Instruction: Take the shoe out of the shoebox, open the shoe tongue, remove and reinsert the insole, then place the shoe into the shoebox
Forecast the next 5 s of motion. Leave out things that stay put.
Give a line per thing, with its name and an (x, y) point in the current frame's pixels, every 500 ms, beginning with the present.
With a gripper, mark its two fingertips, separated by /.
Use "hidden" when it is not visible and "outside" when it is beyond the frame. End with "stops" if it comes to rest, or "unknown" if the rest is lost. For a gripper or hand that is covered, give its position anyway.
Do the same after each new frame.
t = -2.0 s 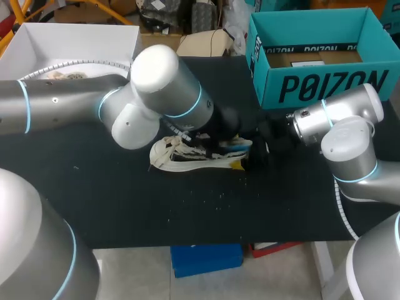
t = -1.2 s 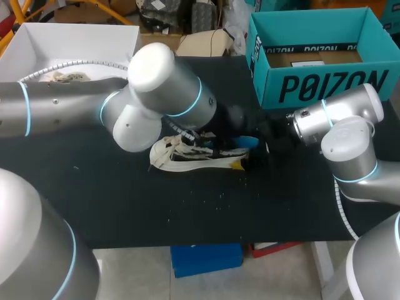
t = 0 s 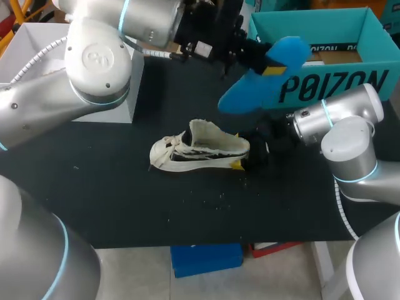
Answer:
blue and white insole: (264, 76) (256, 66) (246, 65) (235, 68) (240, 74) (241, 71) (236, 74) (235, 75) (236, 74) stops
robot's left gripper: (286, 64)/(285, 67) (276, 56)/(275, 59) (266, 40)/(266, 42) (246, 38)/(246, 39) (246, 40)/(247, 41) (243, 38)/(243, 39) (237, 41)/(237, 42) (236, 41)/(237, 42) (241, 39)/(241, 40) stops
robot's right gripper: (230, 165)/(229, 146) (230, 165)/(229, 146) (230, 165)/(229, 146) (230, 165)/(229, 146) (230, 165)/(229, 146) (230, 165)/(229, 146) (230, 165)/(229, 146) (230, 165)/(229, 146) (230, 166)/(229, 147) (242, 163)/(240, 142) (238, 159)/(239, 137)

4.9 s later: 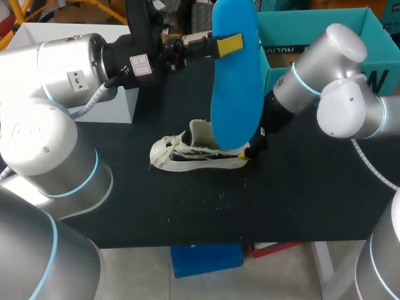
robot's right gripper: (240, 158)/(240, 135) (236, 161)/(237, 139) (233, 162)/(234, 140) (232, 163)/(233, 141) (232, 162)/(232, 141) (235, 168)/(237, 145) (236, 169)/(238, 145) (236, 167)/(237, 144) (242, 161)/(241, 138) (238, 146)/(235, 125) (219, 139)/(217, 126)

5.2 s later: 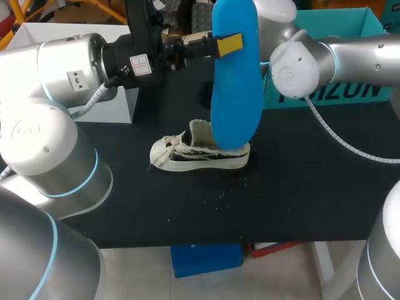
black and white canvas sneaker: (201, 149) (201, 149) (201, 149) (202, 142) (205, 132) (207, 128) (209, 126) (210, 132) (213, 134) stops
robot's right gripper: (216, 139)/(214, 127) (207, 143)/(205, 133) (206, 140)/(205, 140) (206, 140)/(206, 140) (219, 119)/(219, 119) (227, 120)/(228, 120) (220, 123)/(220, 123) (215, 130)/(221, 131) (201, 125)/(229, 124) (194, 117)/(223, 119) (200, 108)/(224, 115)

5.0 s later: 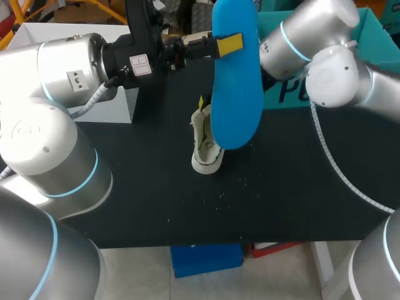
blue and white insole: (238, 73) (238, 73) (238, 73) (234, 71) (226, 81) (222, 88) (223, 104) (218, 122) (211, 139) (211, 136) (208, 132)
robot's left gripper: (241, 38)/(241, 39) (241, 38)/(241, 39) (241, 38)/(241, 39) (242, 39)/(243, 40) (232, 69)/(232, 72) (231, 71)/(231, 74) (233, 86)/(233, 89) (217, 134)/(217, 138) (221, 137)/(220, 140) (220, 139)/(219, 142) (211, 152)/(210, 154)
robot's right gripper: (200, 108)/(224, 115) (215, 99)/(232, 116) (223, 90)/(232, 111) (227, 82)/(235, 102) stops

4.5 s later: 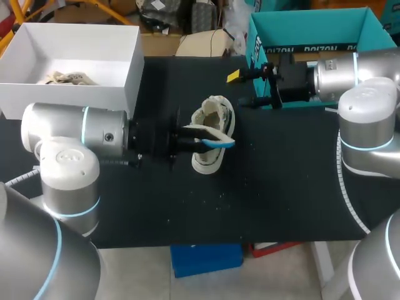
blue and white insole: (211, 136) (208, 132) (206, 128) (204, 121) (211, 109) (216, 102) stops
robot's left gripper: (220, 139)/(219, 142) (211, 152)/(210, 154) (210, 147)/(209, 149) (206, 147)/(206, 148) (212, 129)/(211, 130) (215, 124)/(215, 125) (215, 124)/(215, 126) (215, 124)/(215, 126) (215, 124)/(215, 125) (207, 121)/(205, 128) (206, 112)/(190, 127)
robot's right gripper: (227, 81)/(236, 101) (227, 81)/(236, 101) (227, 81)/(236, 101) (227, 81)/(236, 101) (227, 81)/(236, 101) (227, 81)/(236, 101) (223, 89)/(226, 103) (217, 97)/(218, 107) (217, 95)/(218, 99) stops

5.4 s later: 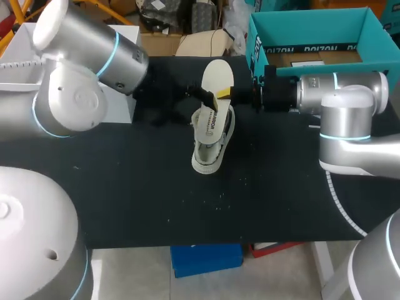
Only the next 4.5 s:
robot's left gripper: (217, 109)/(192, 122) (224, 113)/(192, 119) (227, 104)/(193, 106) (226, 83)/(193, 83) (226, 59)/(195, 59) (234, 49)/(203, 48) (233, 62)/(202, 61) (236, 95)/(202, 93) (237, 113)/(203, 110) (228, 108)/(195, 112)

